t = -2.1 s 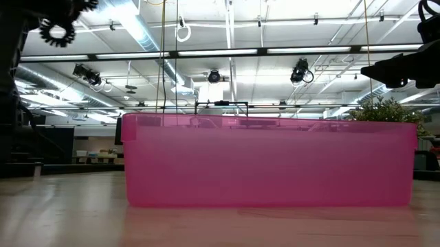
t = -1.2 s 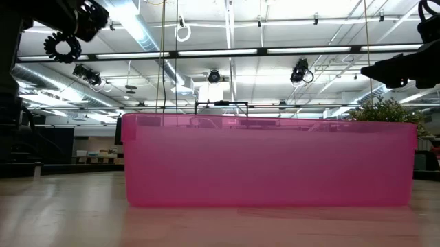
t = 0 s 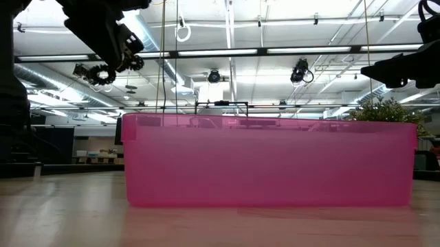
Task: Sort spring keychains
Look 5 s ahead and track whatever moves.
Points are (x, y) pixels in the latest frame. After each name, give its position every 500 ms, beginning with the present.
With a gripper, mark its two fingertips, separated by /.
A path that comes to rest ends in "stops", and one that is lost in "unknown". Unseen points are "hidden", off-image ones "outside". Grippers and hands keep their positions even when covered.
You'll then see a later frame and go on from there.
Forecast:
black coiled spring keychain: (115, 69) (133, 72) (150, 75) (157, 76) (155, 75) (152, 72) (144, 64) (155, 60) (167, 62) (179, 63) (177, 63)
left gripper: (114, 70)/(120, 71) (133, 73)/(138, 73) (151, 77)/(156, 75) (158, 78)/(163, 75) (157, 76)/(161, 74) (153, 73)/(157, 72) (144, 64)/(149, 66) (155, 61)/(159, 61) (167, 62)/(172, 63) (178, 64)/(183, 65) (177, 64)/(181, 66)

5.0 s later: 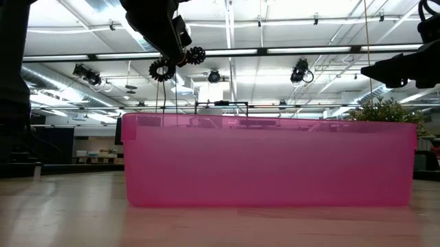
black coiled spring keychain: (177, 63) (176, 64) (176, 89) (181, 185) stops
left gripper: (177, 64)/(181, 66) (177, 65)/(181, 67) (175, 66)/(185, 72) (176, 66)/(188, 74) (170, 67)/(184, 76) (133, 70)/(157, 85) (63, 72)/(103, 83) (0, 65)/(47, 76) (0, 65)/(8, 74) outside outside

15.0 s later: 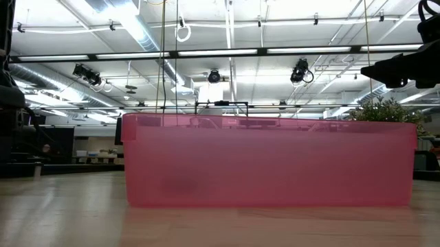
black coiled spring keychain: hidden hidden hidden hidden hidden hidden hidden hidden (122, 26) (174, 43) (195, 73)
left gripper: outside outside outside outside outside outside outside outside (125, 33)/(122, 37) (174, 51)/(169, 55) (193, 78)/(188, 81)

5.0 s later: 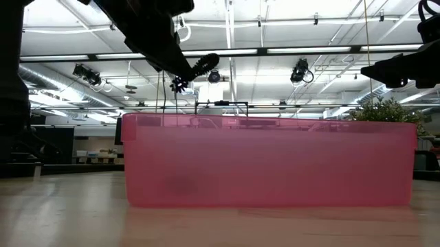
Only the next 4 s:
black coiled spring keychain: (195, 73) (197, 85) (197, 84) (197, 122) (197, 159) (197, 182) stops
left gripper: (193, 78)/(188, 81) (195, 90)/(190, 93) (197, 88)/(189, 91) (169, 92)/(173, 98) (141, 96)/(157, 105) (87, 104)/(120, 114) (18, 108)/(56, 117) (0, 100)/(18, 109) (0, 98)/(29, 106)

